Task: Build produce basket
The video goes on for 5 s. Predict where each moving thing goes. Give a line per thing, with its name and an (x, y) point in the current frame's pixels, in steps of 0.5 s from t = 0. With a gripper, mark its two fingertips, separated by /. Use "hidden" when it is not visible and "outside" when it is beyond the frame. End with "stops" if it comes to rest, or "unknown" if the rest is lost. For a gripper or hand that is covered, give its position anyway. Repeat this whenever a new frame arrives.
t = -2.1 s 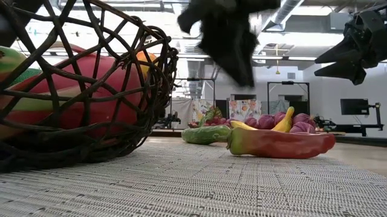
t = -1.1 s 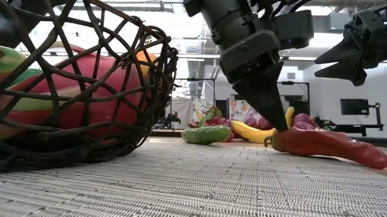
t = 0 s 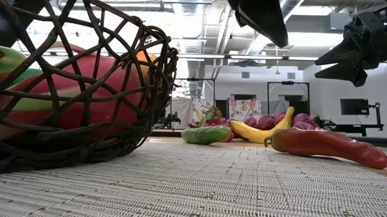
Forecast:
long red pepper: (327, 146) (327, 146) (327, 146) (327, 146) (327, 146) (327, 146) (332, 145) (344, 142) (350, 142) stops
robot's left gripper: (285, 47)/(285, 47) (280, 50)/(280, 50) (255, 1)/(255, 1) outside outside (280, 66)/(271, 70) (317, 127)/(308, 140) (318, 130)/(314, 140) (325, 130)/(325, 131) (328, 125)/(328, 125) (331, 116)/(342, 122)

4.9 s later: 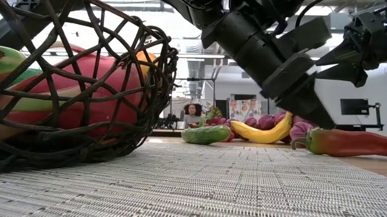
long red pepper: (351, 143) (351, 143) (351, 144) (346, 133) (336, 81) hidden hidden hidden hidden hidden hidden
robot's left gripper: (326, 121)/(333, 127) (349, 113)/(364, 119) (343, 135)/(353, 142) (337, 141)/(342, 143) (308, 88)/(310, 85) outside outside outside (37, 57)/(13, 47) (88, 40)/(68, 20) (181, 25)/(186, 12)

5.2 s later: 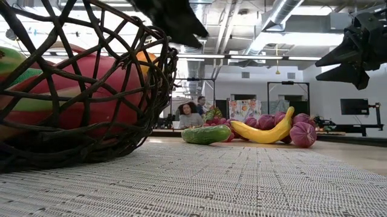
green cucumber: (206, 134) (206, 134) (206, 134) (209, 128) (211, 121) (214, 115) hidden hidden hidden hidden (31, 57)
robot's left gripper: (202, 46)/(208, 37) (226, 106)/(230, 108) (226, 114)/(225, 117) (215, 134)/(209, 140) (213, 136)/(211, 139) (228, 115)/(227, 118) (228, 48)/(227, 45) outside outside outside (91, 52)/(83, 48)

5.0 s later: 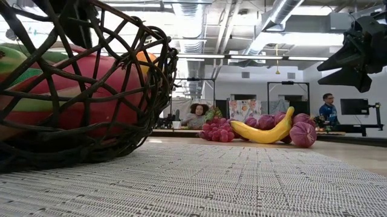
green cucumber: (31, 57) (39, 61) stops
yellow banana: (264, 131) (264, 131) (264, 131) (264, 131) (264, 131) (265, 131) (269, 125) (276, 114) (276, 79) (227, 20) (135, 1)
robot's left gripper: (91, 52)/(83, 48) (150, 42)/(145, 39) (221, 59)/(227, 59) (266, 97)/(272, 98) (287, 104)/(293, 107) (288, 113)/(293, 115) (290, 115)/(290, 115) (294, 94)/(294, 94) (290, 59)/(290, 59) outside outside

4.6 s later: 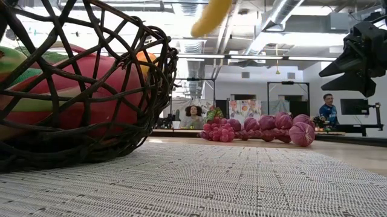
yellow banana: (215, 7) (115, 0) (67, 10) (64, 16) (64, 16) (61, 14) (49, 5) (42, 0) (54, 1) (49, 9) (46, 22)
robot's left gripper: outside outside outside outside outside outside outside outside outside outside (130, 35)/(122, 0)

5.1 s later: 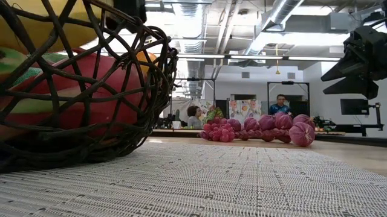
string of purple onions: (275, 129) (275, 129) (275, 129) (274, 129) (273, 129) (270, 129) (270, 129) (274, 128) (280, 121) (287, 105) (275, 74)
bunch of red grapes: (216, 128) (216, 128) (216, 128) (216, 128) (216, 128) (216, 128) (216, 128) (218, 128) (224, 128) (233, 128) (240, 129)
robot's left gripper: (139, 34)/outside (211, 28)/(215, 16) (274, 60)/(287, 55) (298, 105)/(314, 107) (291, 131)/(307, 136) (292, 137)/(302, 140) (295, 138)/(304, 141) (299, 133)/(309, 135) (306, 111)/(317, 112) (306, 79)/(317, 78) (301, 43)/(312, 40)

